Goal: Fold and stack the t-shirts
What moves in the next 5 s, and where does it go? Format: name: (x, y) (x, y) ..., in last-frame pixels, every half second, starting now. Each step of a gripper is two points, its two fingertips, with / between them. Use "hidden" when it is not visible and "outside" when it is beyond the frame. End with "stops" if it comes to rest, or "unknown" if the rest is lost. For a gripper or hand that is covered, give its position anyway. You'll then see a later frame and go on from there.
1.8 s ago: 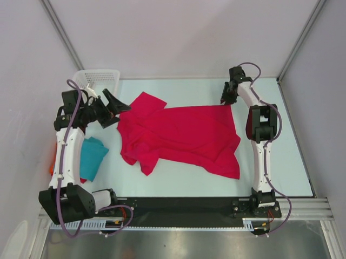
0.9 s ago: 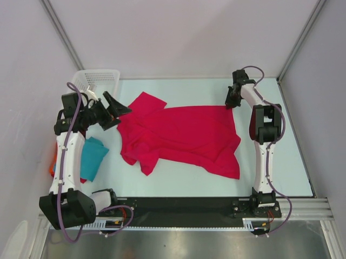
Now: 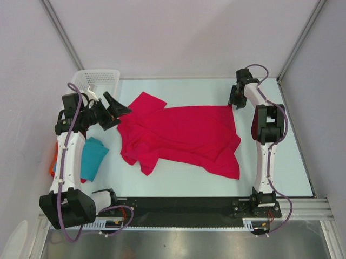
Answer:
red t-shirt: (178, 134) (178, 134) (180, 132) (185, 129) (191, 126) (192, 125) (192, 125) (192, 125) (192, 125) (192, 125) (195, 124)
robot's left gripper: (121, 120)/(131, 110) (121, 120)/(131, 110) (121, 120)/(131, 110) (124, 129)/(133, 118) (124, 129)/(134, 119) (134, 138)/(144, 129) (142, 157)/(153, 149) (144, 161)/(154, 153) (152, 160)/(156, 156) (161, 160)/(161, 160) (161, 136)/(161, 136)
robot's right gripper: (231, 107)/(237, 108) (229, 107)/(234, 108) (222, 106)/(222, 106) (238, 96)/(238, 96) (247, 95)/(248, 95) (248, 80)/(250, 81) (236, 75)/(238, 76) (208, 108)/(211, 109) (212, 107)/(214, 107) (216, 108)/(219, 108) (216, 115)/(218, 115)

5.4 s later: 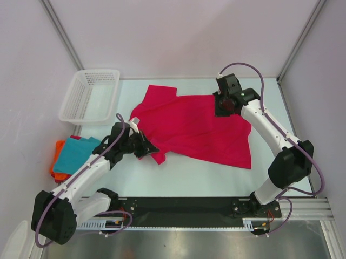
red t-shirt: (193, 126) (191, 128) (187, 132) (187, 132) (187, 132) (187, 132) (187, 132) (186, 133) stops
robot's left gripper: (159, 150)/(159, 150) (165, 164)/(165, 164) (155, 181)/(165, 174) (140, 179)/(153, 170) (136, 184)/(148, 173) (148, 175)/(151, 172) (148, 169)/(148, 169) (144, 169)/(144, 169) (147, 174)/(147, 174) (141, 172)/(153, 161) (135, 155)/(147, 143)
robot's right gripper: (216, 115)/(217, 115) (216, 115)/(217, 115) (216, 116)/(217, 116) (217, 118)/(218, 118) (217, 119)/(218, 119) (218, 119)/(219, 119) (218, 120)/(219, 120) (218, 122)/(219, 122) (218, 124)/(218, 123) (217, 124)/(218, 124) (216, 127)/(217, 127)

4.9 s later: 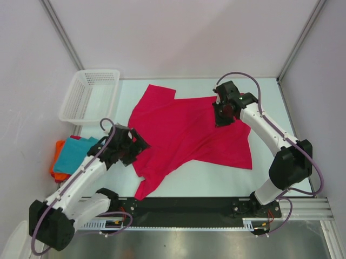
red t-shirt: (185, 134) (185, 134) (185, 134) (185, 134) (185, 134) (185, 134) (182, 133) (176, 131) stops
robot's left gripper: (137, 158)/(149, 146) (135, 135)/(147, 124) (129, 117)/(139, 105) (123, 115)/(135, 105) (125, 117)/(139, 112) (132, 121)/(140, 118) (135, 112)/(135, 112) (124, 100)/(124, 100) (122, 102)/(136, 93) (119, 113)/(134, 105) (133, 142)/(150, 137)
robot's right gripper: (216, 126)/(217, 126) (216, 129)/(217, 129) (216, 130)/(217, 129) (215, 131)/(217, 131) (216, 132)/(217, 131) (216, 131)/(217, 131) (216, 131)/(217, 131) (216, 131)/(217, 131) (214, 138)/(216, 138) (211, 150)/(215, 150) (216, 167)/(220, 167)

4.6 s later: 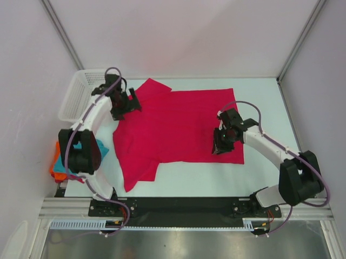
robot's left gripper: (125, 118)/(141, 111) (133, 148)/(150, 143) (140, 169)/(158, 167) (149, 181)/(166, 180) (151, 190)/(169, 190) (146, 177)/(165, 179) (141, 180)/(159, 184) (144, 179)/(160, 183) (145, 180)/(160, 183) (148, 181)/(158, 182) (149, 181)/(158, 182)
robot's right gripper: (213, 153)/(217, 153) (216, 166)/(221, 167) (215, 159)/(219, 161) (225, 149)/(229, 151) (228, 149)/(233, 152) (229, 150)/(234, 153) (231, 149)/(236, 152) (234, 149)/(239, 153) (239, 152)/(245, 158) (242, 152)/(247, 158) (242, 156)/(247, 162)

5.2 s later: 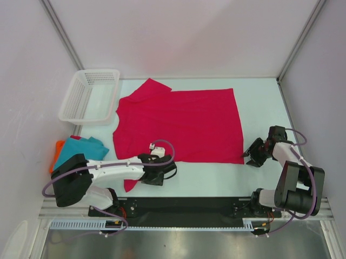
red t-shirt: (174, 130) (174, 130) (174, 130) (174, 129) (175, 126) (177, 119) (175, 112) (175, 110) (174, 109) (174, 120) (175, 121)
robot's left gripper: (149, 180)/(158, 182) (149, 180)/(156, 181) (152, 179)/(152, 179) (149, 179)/(149, 179) (145, 159)/(145, 159) (138, 125)/(138, 125) (137, 103)/(137, 103) (136, 105)/(136, 105) (119, 116)/(119, 116) (124, 129)/(124, 129) (136, 120)/(136, 120)
robot's right gripper: (242, 156)/(247, 162) (240, 155)/(244, 160) (240, 159)/(240, 159) (240, 156)/(240, 156) (242, 147)/(242, 147) (241, 130)/(241, 130) (235, 114)/(235, 114) (234, 113)/(234, 113) (243, 119)/(243, 119) (240, 135)/(240, 135) (236, 132)/(236, 132)

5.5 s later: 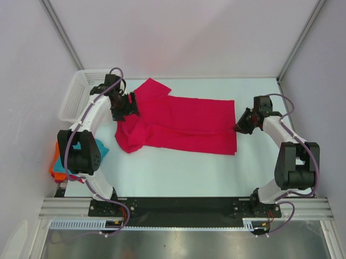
robot's left gripper: (125, 120)/(139, 116) (120, 134)/(138, 128) (131, 153)/(148, 150) (128, 139)/(146, 139) (126, 139)/(144, 140) (137, 137)/(154, 140) (131, 140)/(145, 143) (135, 142)/(138, 142) (131, 134)/(134, 134) (116, 126)/(119, 126) (121, 122)/(124, 122)
robot's right gripper: (233, 128)/(235, 129) (228, 125)/(230, 127) (227, 131)/(230, 133) (229, 132)/(231, 133) (229, 132)/(231, 133) (229, 132)/(231, 133) (230, 133)/(232, 134) (230, 134)/(232, 135) stops

